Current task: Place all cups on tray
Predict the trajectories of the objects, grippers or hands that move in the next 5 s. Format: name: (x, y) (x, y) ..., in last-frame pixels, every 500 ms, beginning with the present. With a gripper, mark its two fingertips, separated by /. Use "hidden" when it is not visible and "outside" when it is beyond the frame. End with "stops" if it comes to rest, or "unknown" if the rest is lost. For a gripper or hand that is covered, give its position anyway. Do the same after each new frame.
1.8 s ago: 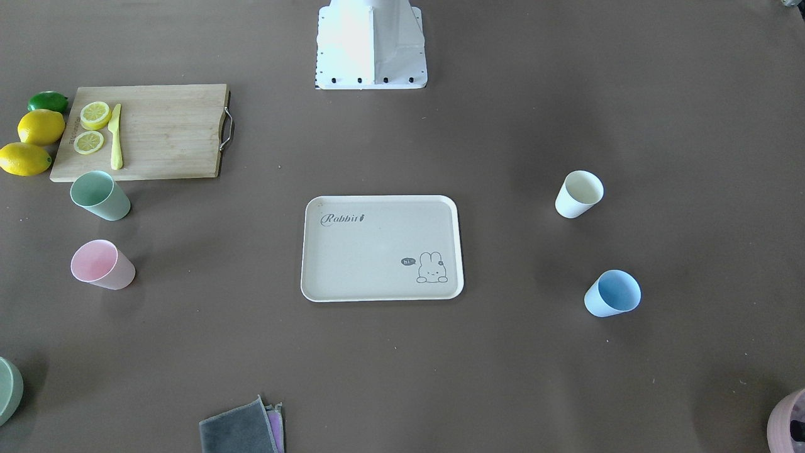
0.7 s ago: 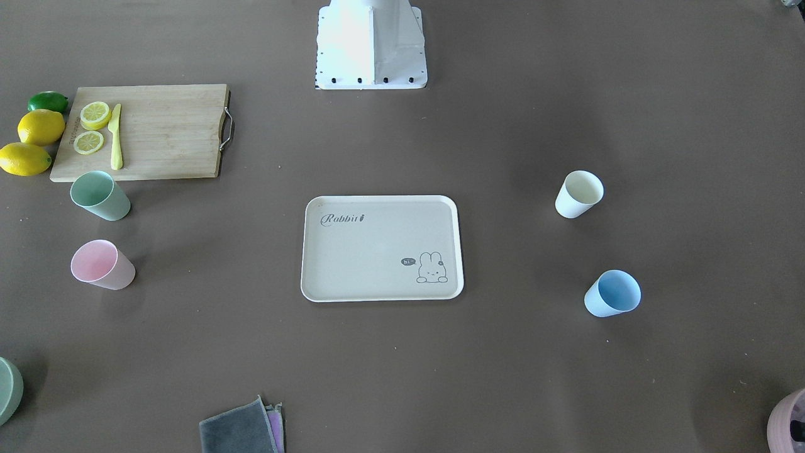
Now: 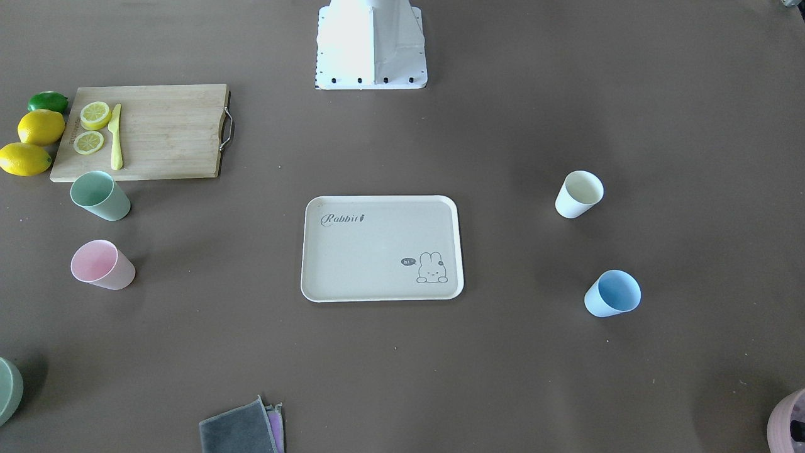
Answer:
cream cup: (579, 194) (579, 194) (579, 194) (579, 194) (579, 194) (579, 194) (536, 197) (484, 201) (436, 205) stops
robot's left gripper: outside (767, 182)/(721, 166) (670, 187)/(626, 177) (636, 196)/(594, 187) (624, 201)/(587, 194) (601, 199)/(585, 196) (572, 199)/(570, 199) (491, 207)/(490, 206) (450, 206)/(449, 206) (445, 205)/(443, 204) (480, 215)/(444, 208)
robot's right gripper: outside outside (49, 191)/outside (62, 193)/(2, 191) (62, 193)/(2, 191) (61, 194)/(0, 191) (60, 194)/outside (60, 194)/outside (60, 196)/outside (60, 198)/outside (56, 203)/outside

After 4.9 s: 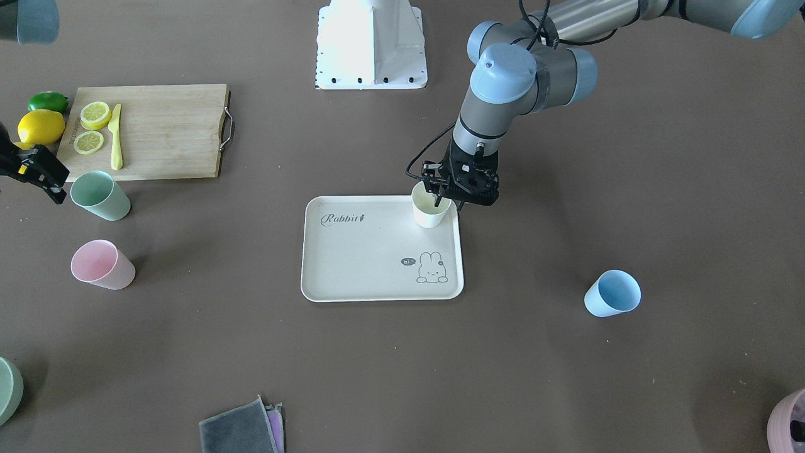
pink cup: (102, 264) (102, 264) (102, 264) (109, 266) (136, 271) (164, 276) (227, 272) (322, 260) stops
robot's left gripper: (469, 211)/(438, 205) (573, 219)/(525, 205) (639, 208)/(590, 191) (643, 208)/(595, 191) (644, 209)/(595, 193) (643, 209)/(595, 193) (643, 209)/(594, 193) (642, 209)/(593, 193) (640, 211)/(592, 195) (645, 243)/(596, 230) (674, 283)/(624, 272)
robot's right gripper: (59, 200)/outside (41, 232)/outside (78, 261)/(21, 266) (96, 260)/(49, 264) (88, 266)/(82, 266) (127, 277)/(125, 277) (250, 264)/(248, 264) (311, 253)/(308, 252) (323, 261)/(299, 253) (261, 249)/(207, 240) (133, 211)/(73, 210)

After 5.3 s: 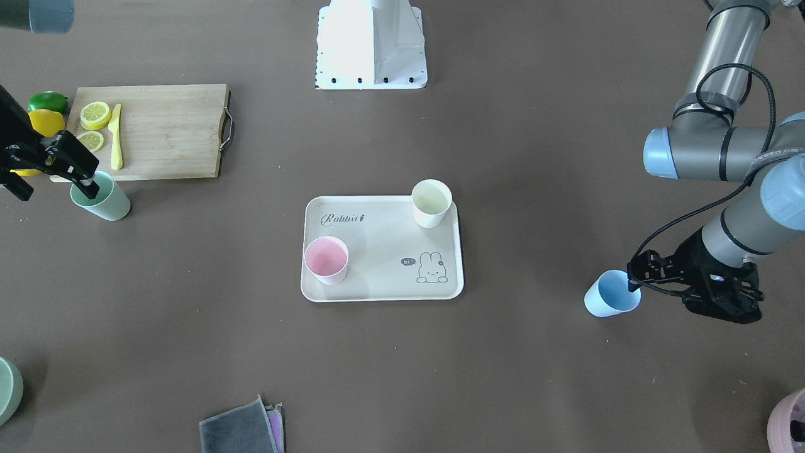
blue cup: (613, 293) (613, 293) (602, 294) (571, 297) (515, 285) (453, 265) (437, 261) (422, 257) stops
robot's left gripper: (676, 298)/(627, 286) (643, 300)/(599, 290) (621, 301)/(600, 296) (593, 307)/(591, 306) (525, 287)/(523, 287) (443, 261)/(442, 261) (445, 259)/(430, 256) (546, 238)/(495, 227) (621, 225)/(567, 210) stops
robot's right gripper: (94, 194)/(33, 196) (73, 185)/(11, 188) (67, 185)/(5, 187) (65, 184)/(3, 186) (63, 184)/(1, 185) (46, 177)/outside (35, 172)/outside (45, 162)/outside (76, 180)/(29, 179) (86, 195)/(46, 196) (86, 197)/(74, 197)

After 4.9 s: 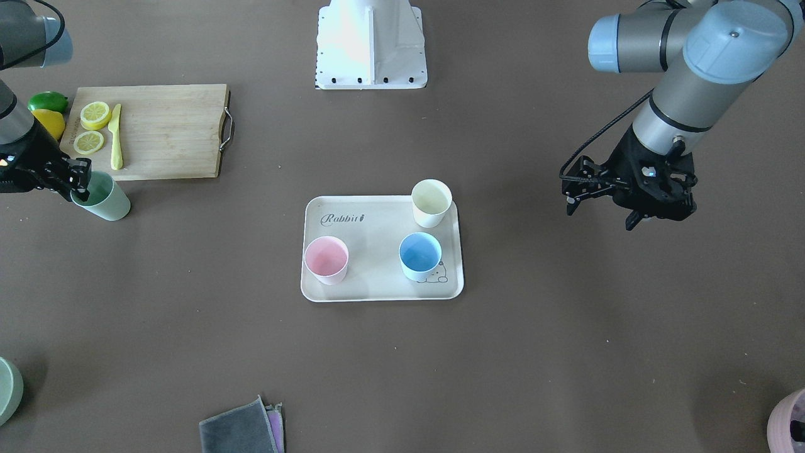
green cup: (99, 195) (149, 204) (199, 212) (258, 213) (317, 215) (337, 214) stops
robot's left gripper: (621, 226)/(568, 211) (620, 226)/(567, 211) (619, 226)/(566, 212) (618, 227)/(566, 212) (618, 226)/(565, 212) (618, 226)/(565, 211) (673, 224)/(617, 208) (801, 191)/(745, 173) outside/(785, 140) outside outside
robot's right gripper: (90, 196)/(66, 197) (100, 197)/(98, 198) (185, 209)/(183, 209) (285, 203)/(283, 202) (321, 206)/(318, 205) (334, 211)/(303, 205) (243, 218)/(190, 213) (37, 199)/outside outside outside outside

